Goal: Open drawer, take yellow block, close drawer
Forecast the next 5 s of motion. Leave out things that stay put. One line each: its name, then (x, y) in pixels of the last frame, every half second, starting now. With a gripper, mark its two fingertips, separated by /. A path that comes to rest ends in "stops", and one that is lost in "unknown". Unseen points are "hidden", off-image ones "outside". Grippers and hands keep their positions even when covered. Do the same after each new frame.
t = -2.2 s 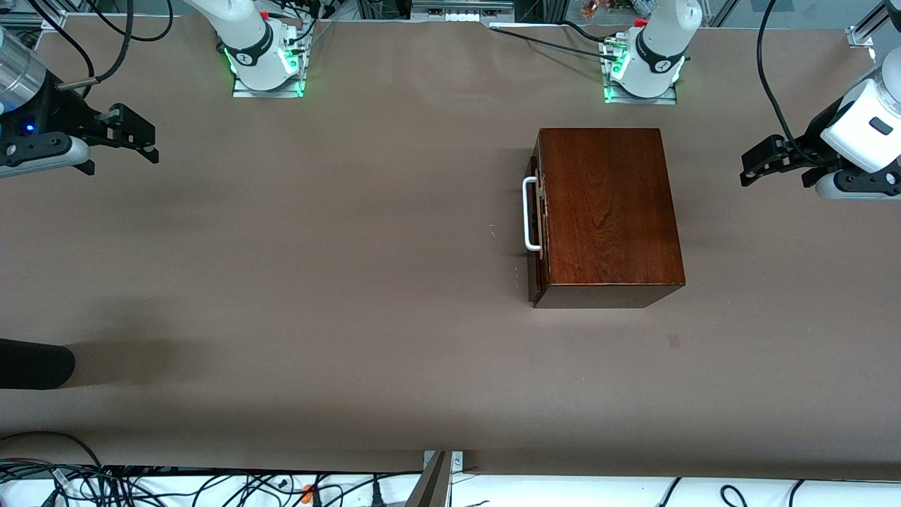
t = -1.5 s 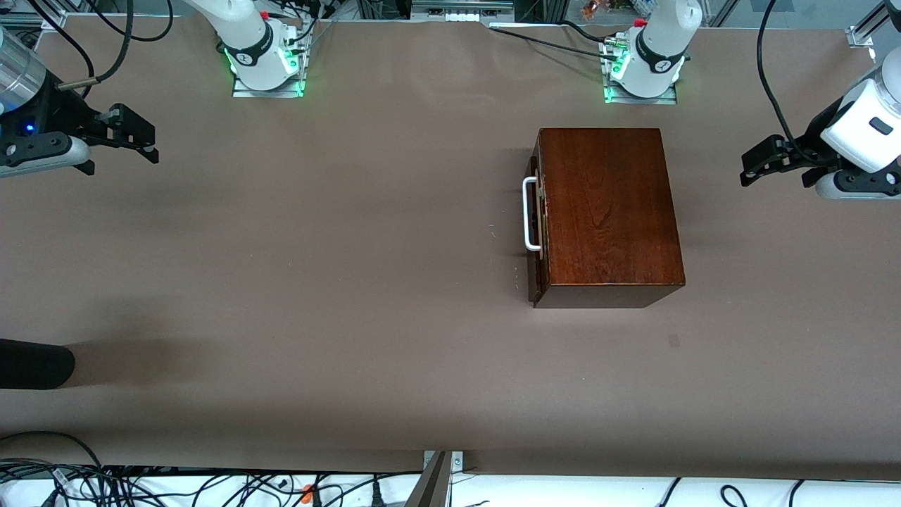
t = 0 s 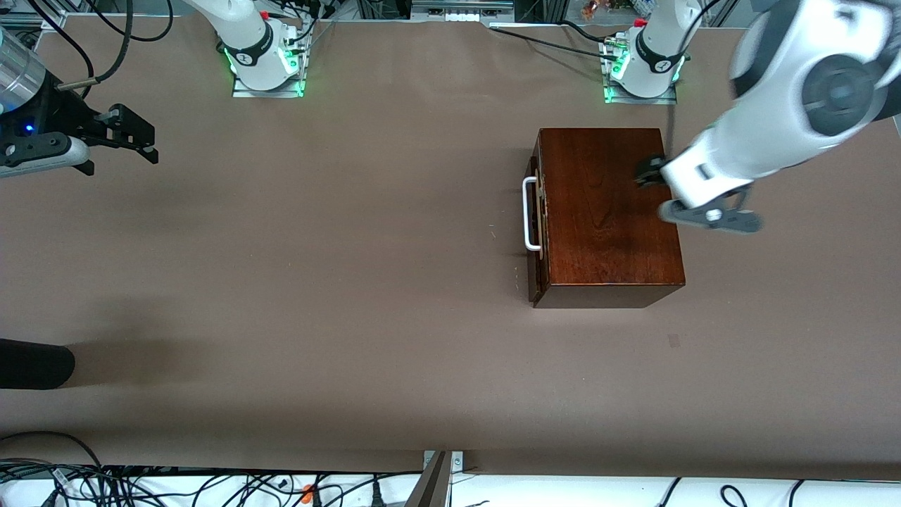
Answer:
robot's left gripper: (641, 183)/(692, 192) (531, 203)/(577, 212) (491, 209)/(532, 219) (487, 211)/(527, 216) (493, 215)/(533, 217) (496, 217)/(535, 219) (495, 217)/(534, 218) (494, 217)/(532, 218) (494, 217)/(531, 219) (488, 219)/(525, 221) (474, 219)/(511, 221)

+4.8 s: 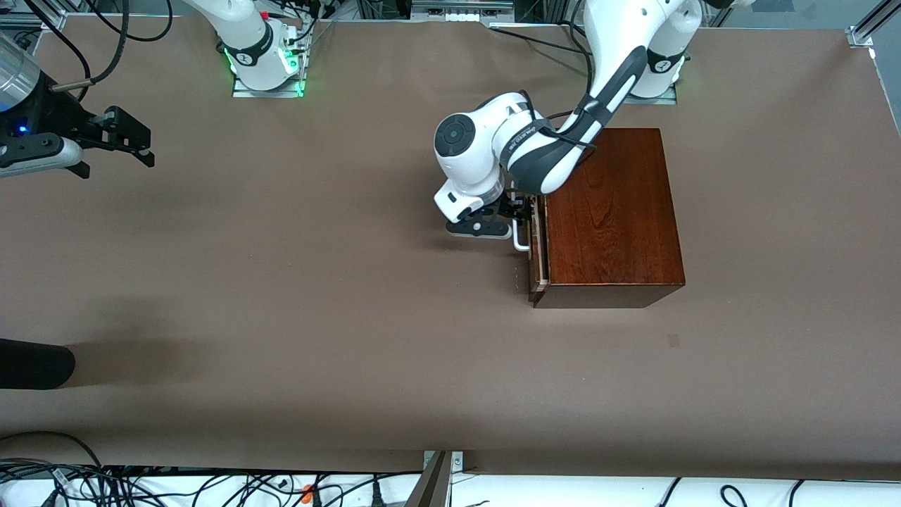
wooden drawer with white handle: (584, 214) (577, 214) (569, 214) (565, 214) stops
robot's left gripper: (480, 219)/(518, 221) (462, 217)/(499, 220) (458, 218)/(496, 221) (458, 218)/(496, 221) (458, 218)/(496, 221) (457, 219)/(495, 221) (450, 216)/(488, 219) (457, 211)/(495, 212) (465, 203)/(505, 202) (498, 192)/(545, 189) (578, 205)/(633, 205)

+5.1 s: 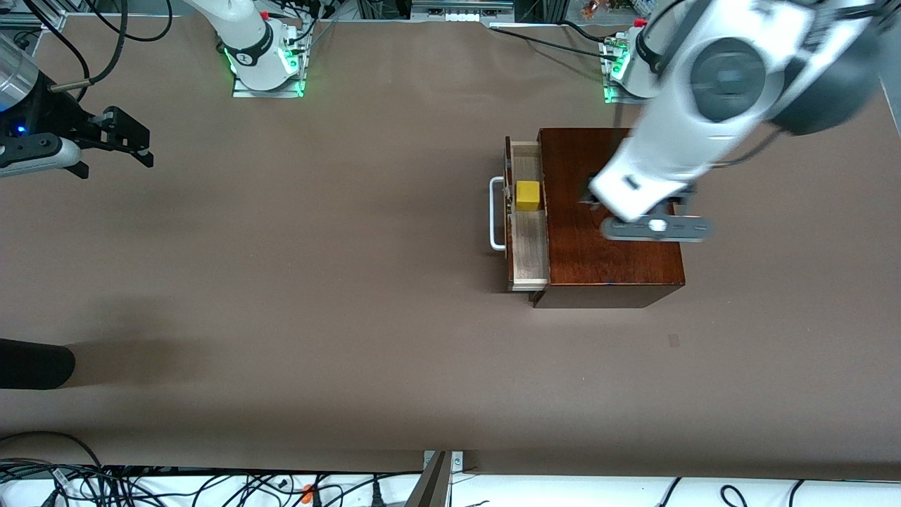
robot's left gripper: (592, 203)/(648, 204) (706, 187)/(763, 192) (745, 178)/(801, 179) (746, 171)/(802, 175) (746, 170)/(803, 174) (744, 168)/(802, 175) (735, 176)/(791, 184) (731, 178)/(788, 186) stops
robot's right gripper: (89, 173)/(148, 163) (93, 178)/(152, 168) (136, 200)/(191, 187) (276, 200)/(322, 174) (401, 204)/(424, 165) (478, 172)/(486, 132) (518, 179)/(518, 141) (525, 192)/(525, 156) (523, 198)/(523, 161) (523, 209)/(524, 173) (524, 206)/(524, 185)

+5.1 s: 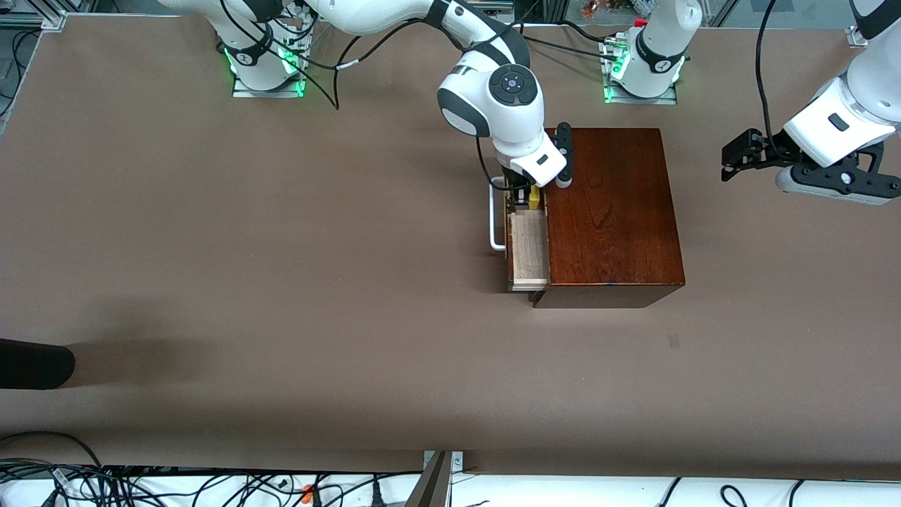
wooden drawer with white handle: (562, 214) (562, 214) (562, 214) (562, 214) (562, 214) (562, 214) (562, 214) (563, 214) (572, 214) (586, 214) (593, 214)
yellow block: (528, 196) (528, 194) (529, 178) (429, 207) (329, 235) (229, 263) (199, 260) (206, 258) (223, 272) (246, 294) (265, 301)
robot's left gripper: (725, 176)/(782, 186) (723, 176)/(780, 186) (722, 175)/(778, 185) (720, 175)/(777, 185) (649, 161)/(701, 180) (528, 162)/(558, 199) (461, 157)/(462, 198) (476, 180)/(469, 218) (502, 190)/(496, 229) (516, 191)/(511, 230) (523, 194)/(520, 233)
robot's right gripper: (524, 206)/(524, 185) (525, 204)/(526, 183) (527, 189)/(527, 167) (475, 200)/(482, 173) (324, 252)/(344, 224) (210, 272)/(238, 248) (170, 261)/(197, 243) (189, 256)/(213, 244) (206, 270)/(228, 263) (236, 298)/(257, 293) (254, 303)/(276, 299)

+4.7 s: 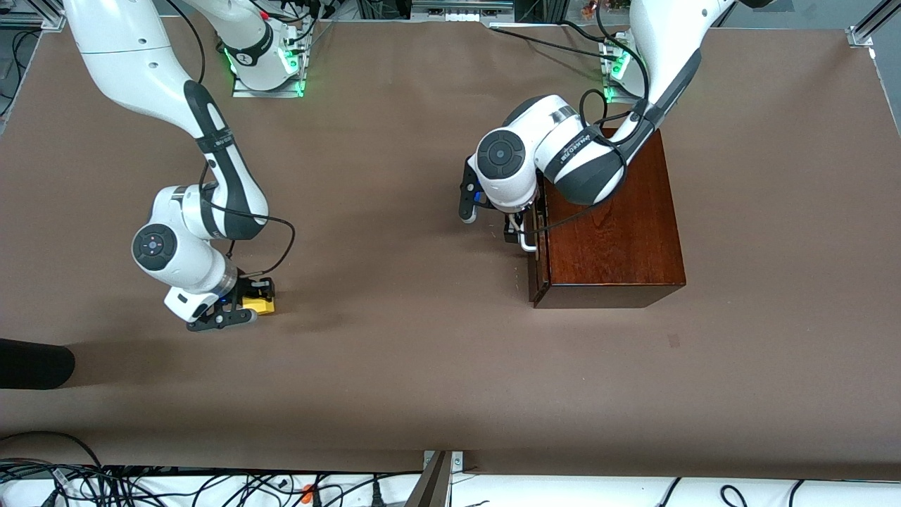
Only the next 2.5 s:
robot's left gripper: (521, 192)/(516, 231) (523, 196)/(522, 235) (524, 172)/(545, 213) (593, 171)/(637, 204) (697, 184)/(756, 199) (719, 184)/(777, 188)
robot's right gripper: (245, 302)/(267, 299) (254, 304)/(277, 300) (234, 299)/(273, 293) (182, 269)/(229, 262) (129, 206)/(181, 198) (89, 185)/(146, 178)

